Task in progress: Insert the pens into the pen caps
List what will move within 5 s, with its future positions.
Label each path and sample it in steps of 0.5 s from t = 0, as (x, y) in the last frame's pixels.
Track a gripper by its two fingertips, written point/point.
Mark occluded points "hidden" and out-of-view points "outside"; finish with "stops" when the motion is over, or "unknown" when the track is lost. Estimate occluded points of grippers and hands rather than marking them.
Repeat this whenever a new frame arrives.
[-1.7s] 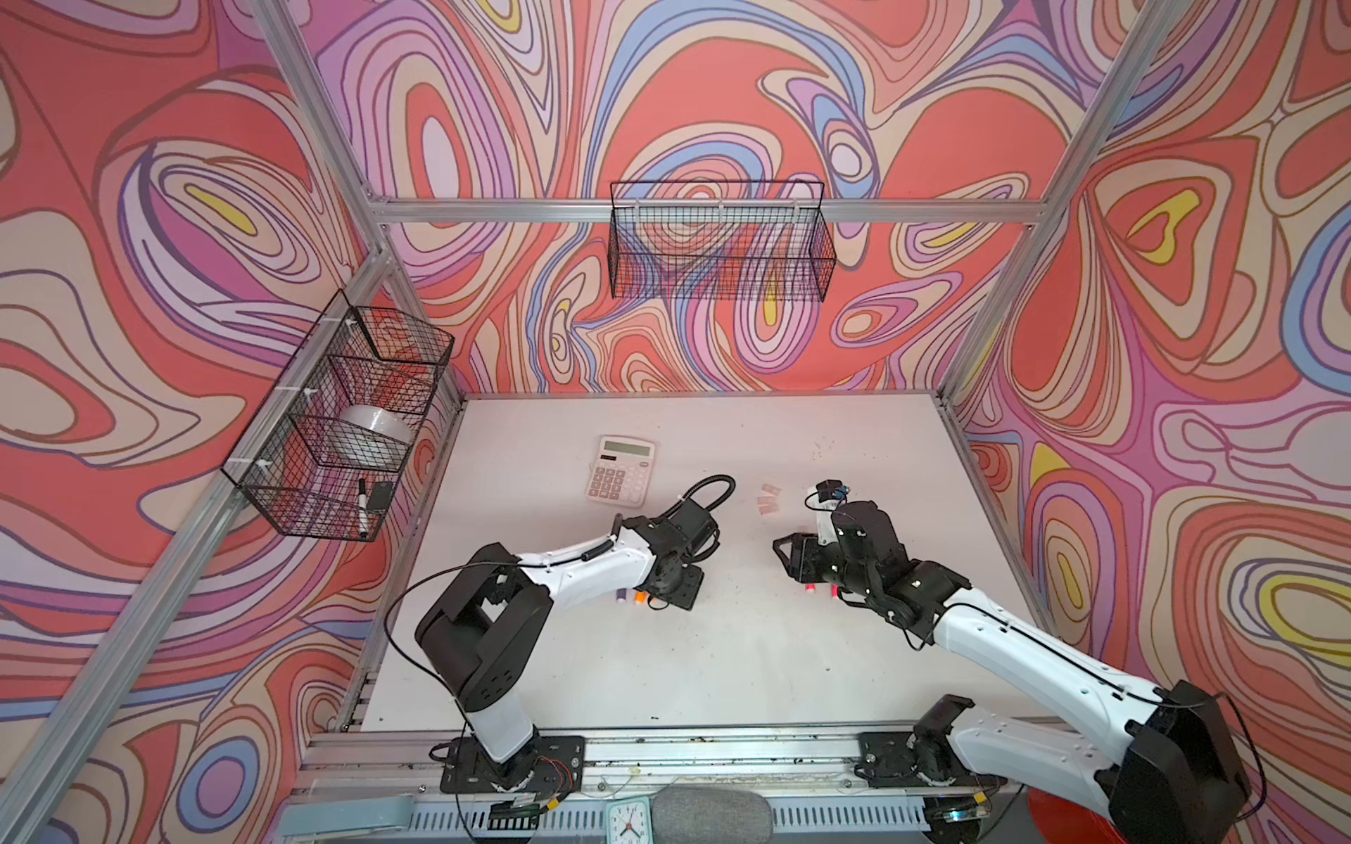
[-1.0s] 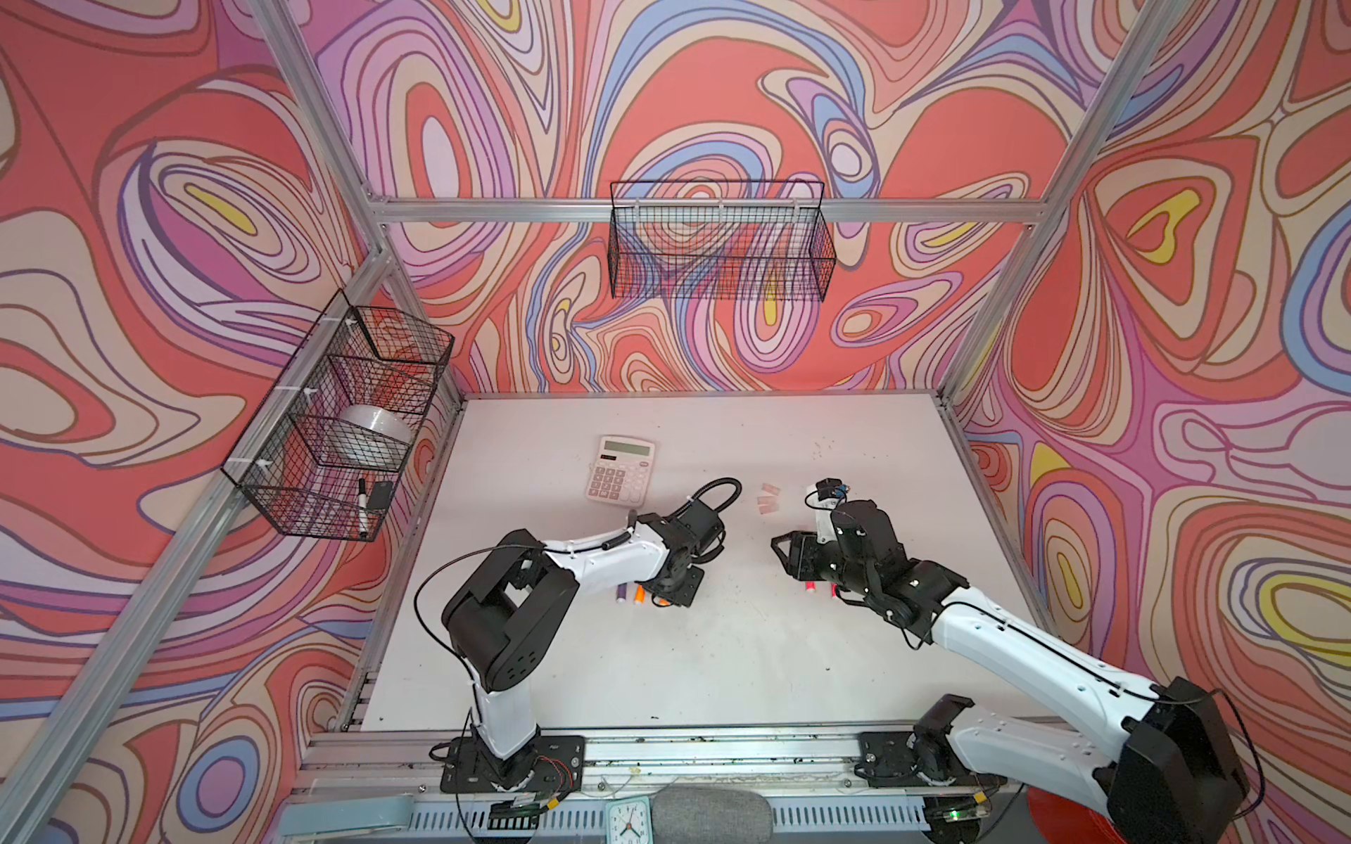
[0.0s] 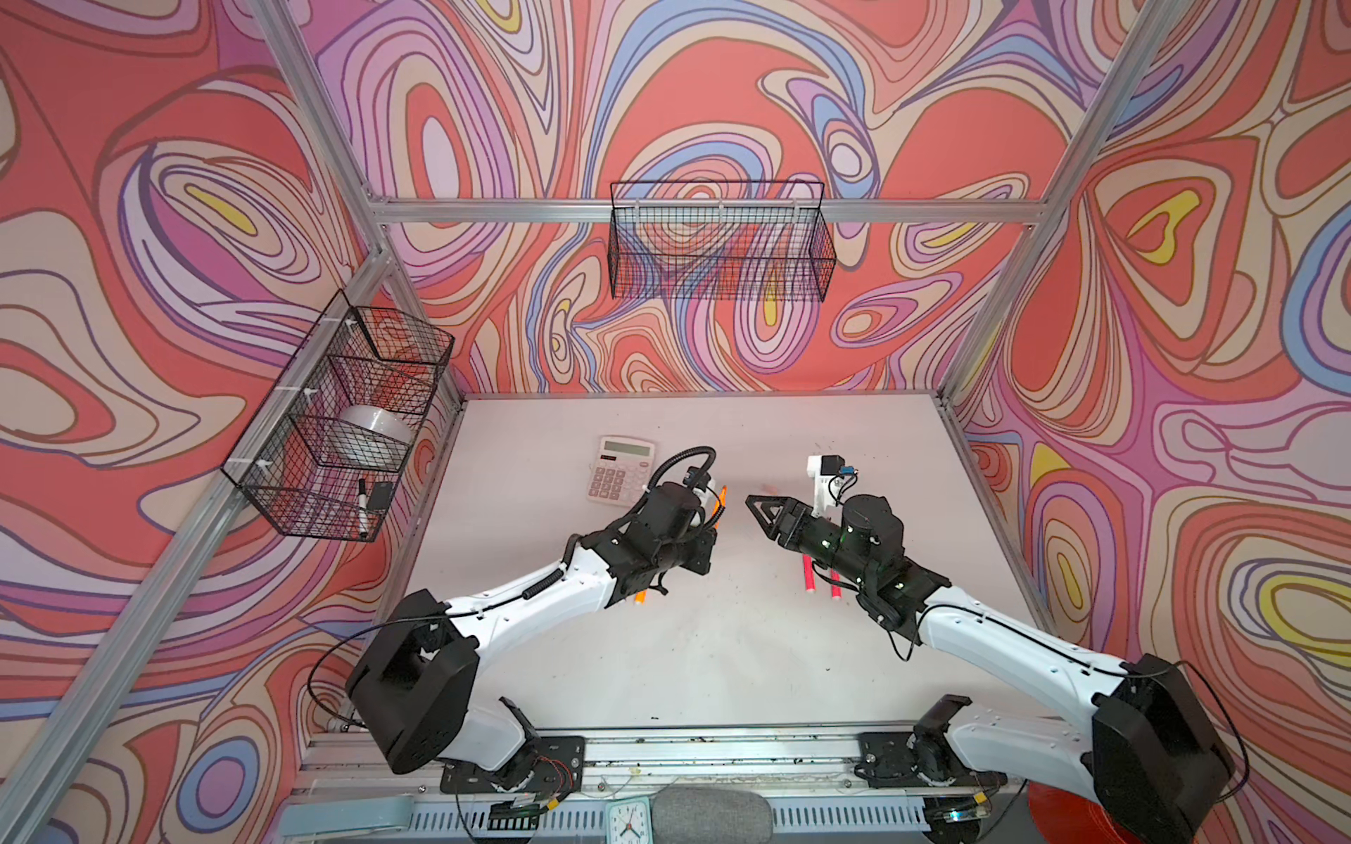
orange pen: (711, 519) (726, 516) (735, 517) (734, 520) (733, 521) (693, 531) (627, 546) stops
translucent pink pen cap: (747, 494) hidden hidden hidden hidden hidden (656, 521) (656, 521) hidden (656, 521) (656, 521)
robot's left gripper: (709, 533)/(715, 535) (727, 530)/(732, 533) (733, 535)/(739, 538) (732, 535)/(740, 539) (734, 535)/(739, 537) (711, 539)/(718, 542) (631, 538)/(638, 541) stops
robot's right gripper: (748, 498)/(761, 503) (731, 506)/(740, 509) (727, 504)/(736, 505) (731, 505)/(735, 506) (720, 508)/(723, 508) (719, 508)/(734, 507) (710, 503)/(729, 504) (665, 529)/(694, 524) (643, 520)/(674, 510) (670, 526)/(692, 518) (680, 524)/(689, 521)

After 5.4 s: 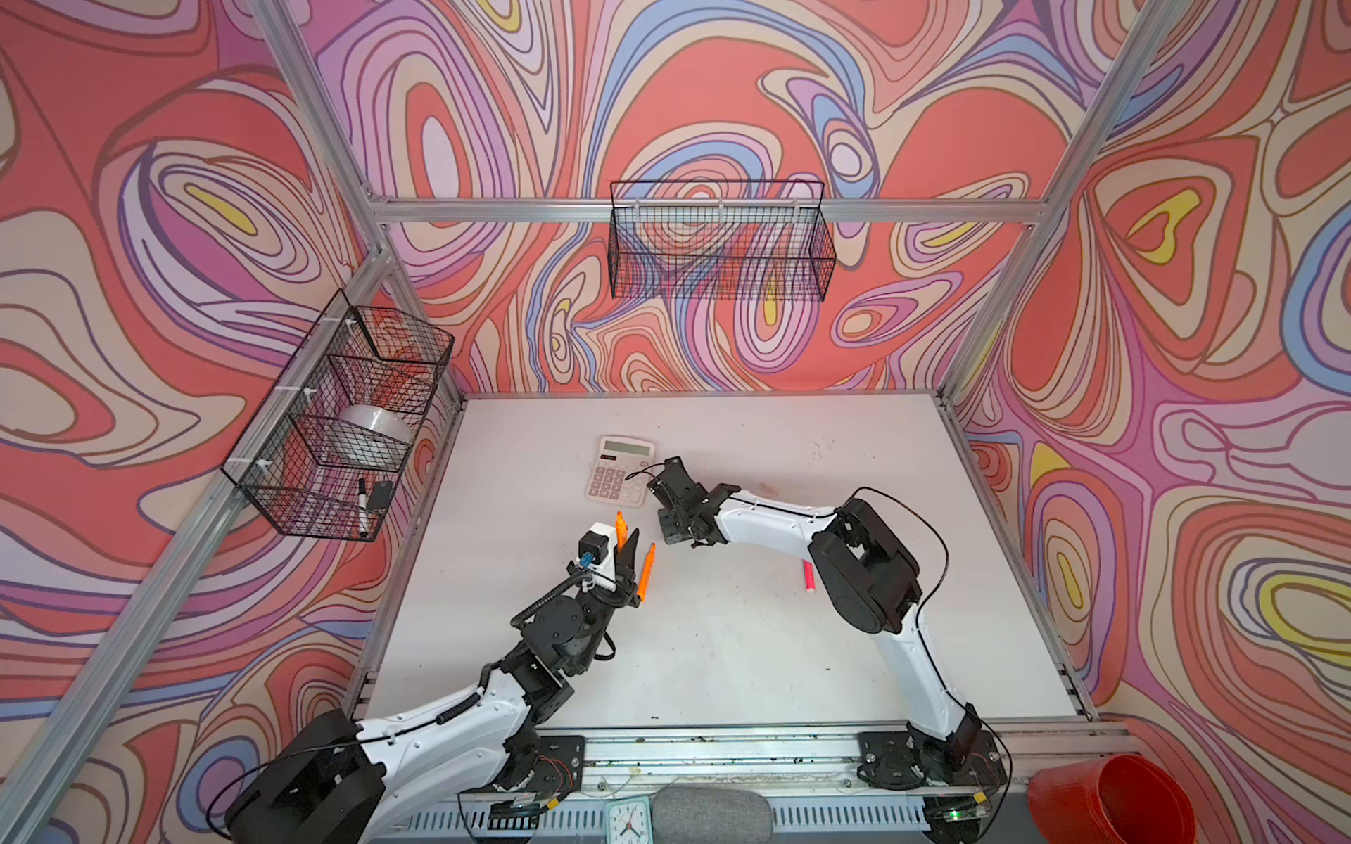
orange pen: (623, 540) (623, 540) (623, 540) (625, 540) (646, 538) (650, 538) (661, 545) (670, 552) stops
translucent pink pen cap: (656, 521) hidden hidden hidden hidden (722, 471) (689, 486) (662, 502) (664, 509) (671, 521) (675, 525)
robot's left gripper: (629, 528)/(637, 530) (629, 528)/(637, 530) (631, 528)/(638, 531) (632, 529)/(640, 531) (659, 526)/(666, 531) (665, 532)/(672, 536) (679, 545)/(685, 550) (687, 549)/(692, 555) stops
robot's right gripper: (674, 521)/(688, 518) (672, 516)/(682, 513) (675, 512)/(684, 510) (677, 510)/(682, 509) (710, 490)/(715, 489) (723, 465)/(727, 464) (664, 482)/(667, 478) (660, 495)/(663, 491) (662, 499)/(664, 495) (671, 514)/(673, 511) (672, 538)/(682, 523)

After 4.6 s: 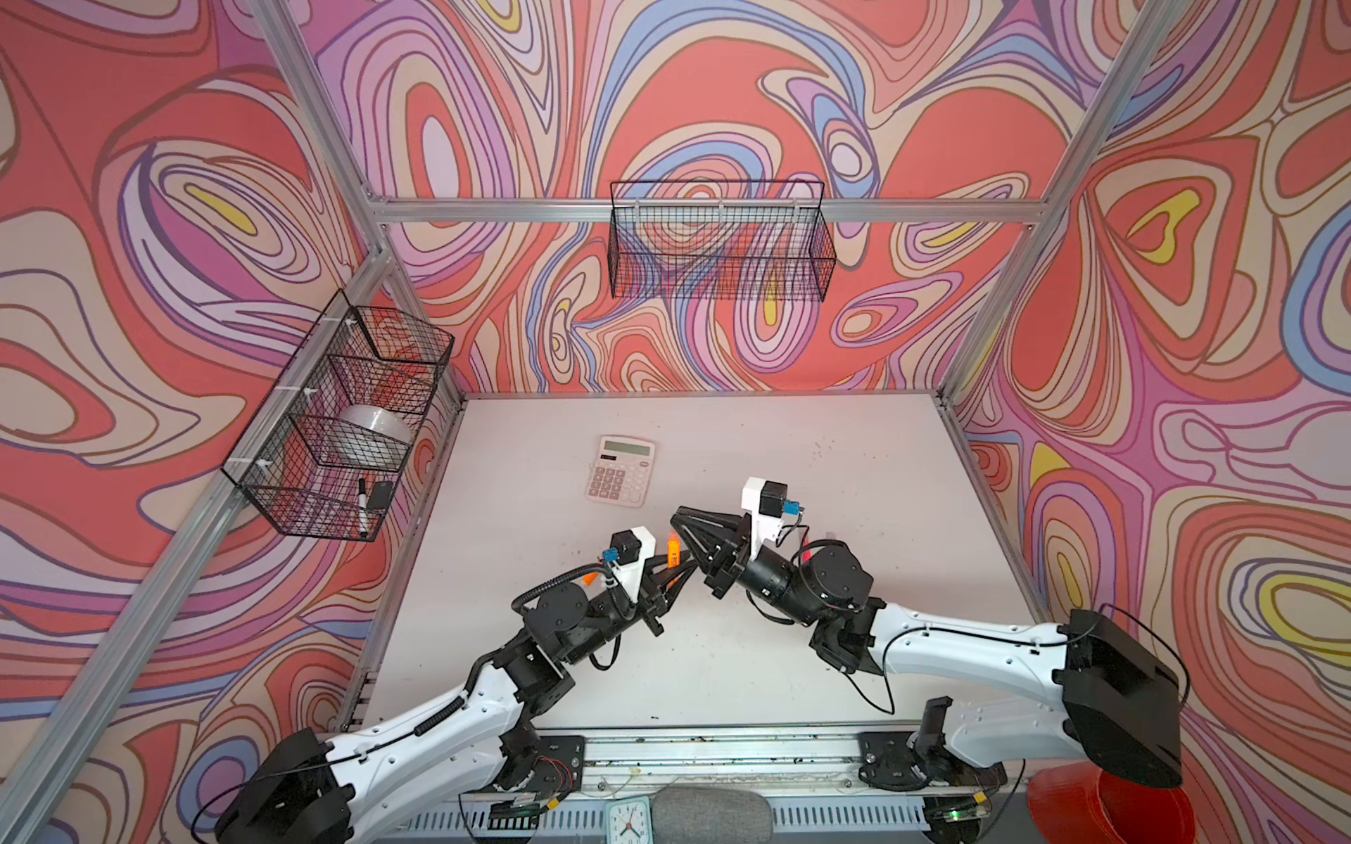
orange pen: (673, 557) (674, 556) (675, 555) (676, 554) (677, 553) (678, 554) (689, 542) (695, 532) (696, 530) (690, 525) (698, 534)
translucent pink pen cap: (673, 525) (675, 525) (677, 525) (678, 525) (678, 524) (679, 524) (693, 513) (703, 503) (706, 501) (702, 497) (711, 509)
robot's left gripper: (690, 554)/(696, 560) (692, 555)/(697, 561) (693, 554)/(698, 560) (695, 553)/(700, 560) (695, 553)/(701, 559) (695, 553)/(700, 559) (703, 545)/(709, 551) (715, 522)/(720, 529) (711, 525)/(716, 532) (703, 517)/(708, 523) (699, 523)/(704, 530)
robot's right gripper: (674, 518)/(676, 514) (668, 548)/(685, 528) (674, 534)/(693, 511) (667, 526)/(678, 514) (664, 526)/(672, 516) (667, 522)/(671, 518) (684, 517)/(688, 513) (702, 502)/(706, 498) stops

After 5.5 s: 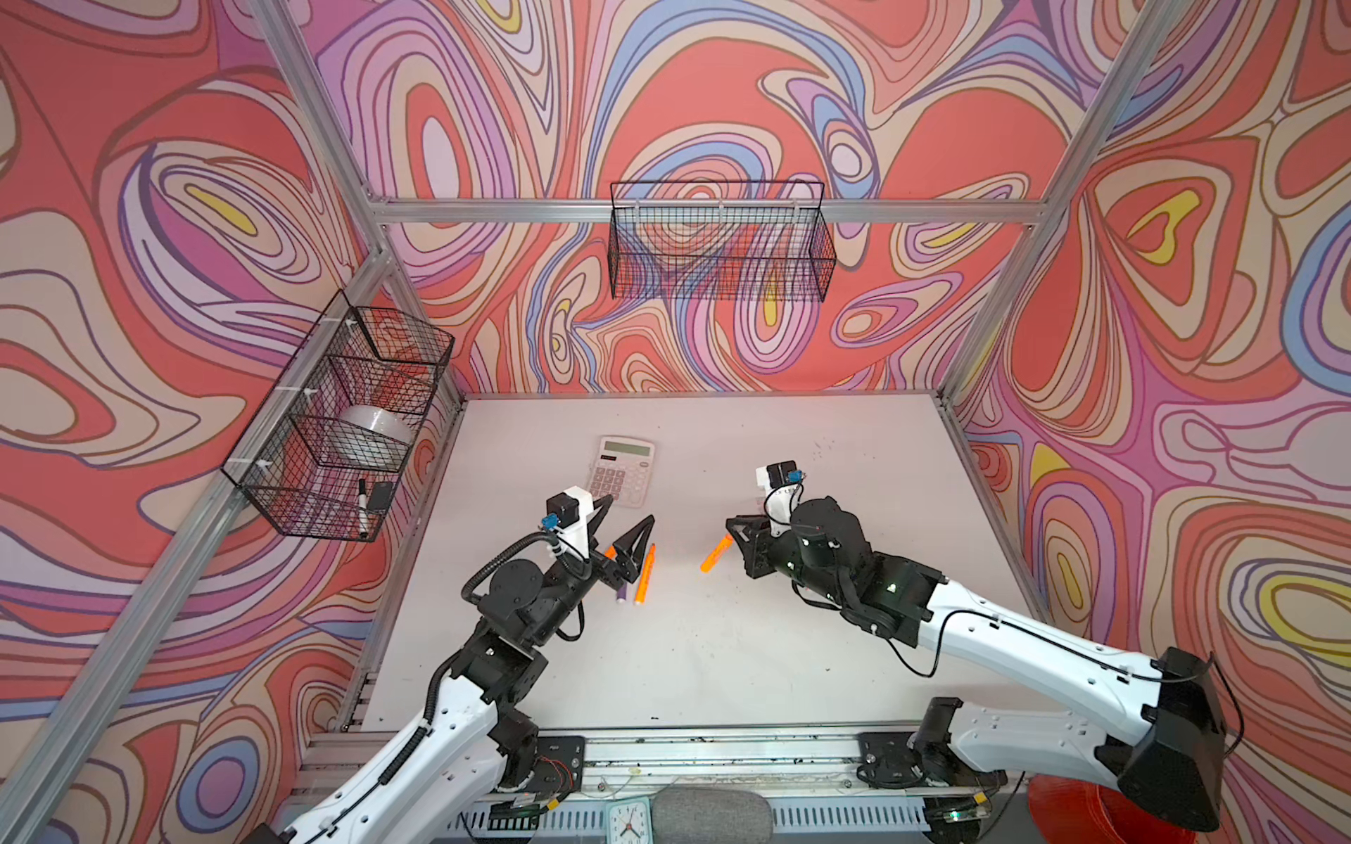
orange pen: (718, 551) (747, 553) (762, 572) (774, 573) (786, 573) stops
orange pen: (644, 574) (644, 574) (644, 574) hidden hidden hidden hidden hidden hidden (700, 516) (718, 523)
translucent pink pen cap: (733, 532) hidden (758, 549) (768, 549) (779, 549) (787, 549) (787, 549) (787, 549) (787, 549) (787, 549) hidden
robot's left gripper: (613, 498)/(651, 517) (564, 529)/(610, 521) (571, 524)/(618, 517) (570, 528)/(617, 519) (585, 527)/(631, 521) (623, 575)/(658, 581) (634, 579)/(659, 585) (647, 580)/(653, 582) (657, 579)/(661, 579) (698, 535)/(702, 537) (715, 533)/(719, 534)
robot's right gripper: (729, 521)/(734, 520) (748, 519)/(752, 518) (751, 533)/(756, 532) (771, 546)/(776, 545) (771, 545)/(795, 541) (778, 523)/(804, 522) (776, 517)/(802, 517) (774, 516)/(800, 515) (782, 513)/(808, 517) (751, 495)/(765, 500) (715, 521)/(726, 523)

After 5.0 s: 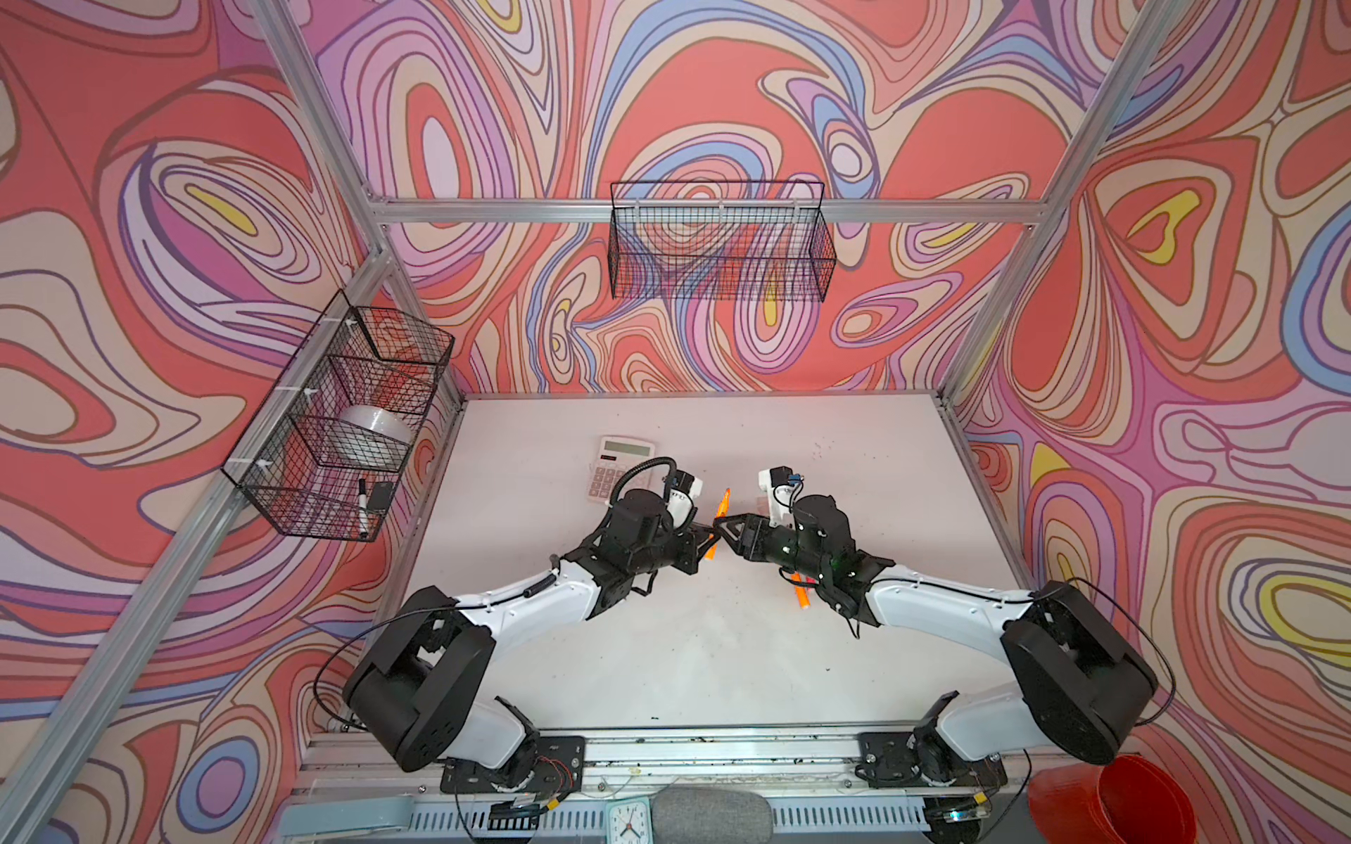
orange pen: (718, 523) (724, 527) (718, 527) (718, 530) (716, 525) (699, 525) stops
robot's left gripper: (715, 533)/(719, 534) (723, 537)/(727, 539) (723, 542)/(733, 547) (718, 540)/(732, 548) (721, 542)/(726, 544) (714, 540)/(720, 543) (683, 536)/(689, 539) (689, 537)/(695, 540) stops
robot's right gripper: (715, 521)/(726, 523) (720, 517)/(722, 518) (708, 520)/(711, 520) (711, 520)/(714, 520) (709, 519)/(712, 519) (709, 518)/(730, 519) (754, 495)/(778, 501) (755, 501)/(785, 505) (759, 507)/(786, 511) (768, 510)/(788, 514) (780, 512)/(794, 515)

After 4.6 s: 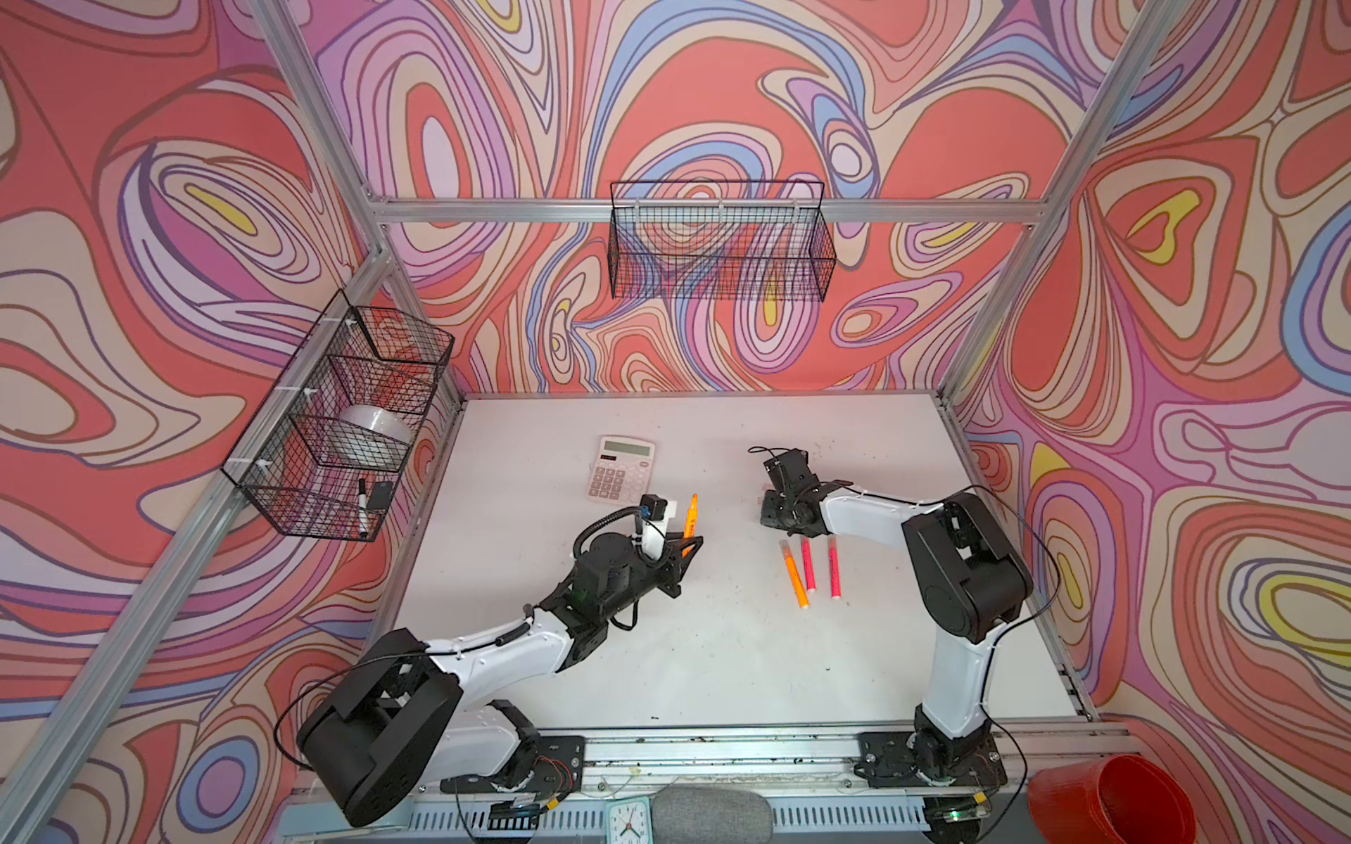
translucent pink pen cap: hidden hidden (770, 506) (770, 506) (770, 506) (770, 506) hidden (758, 464) (711, 478) stops
robot's right gripper: (771, 511)/(789, 515) (781, 511)/(795, 515) (782, 504)/(796, 508) (782, 501)/(794, 503) (786, 500)/(793, 501) (791, 506)/(795, 507) (802, 493)/(806, 494) (758, 459)/(762, 458) (709, 470)/(712, 468) stops

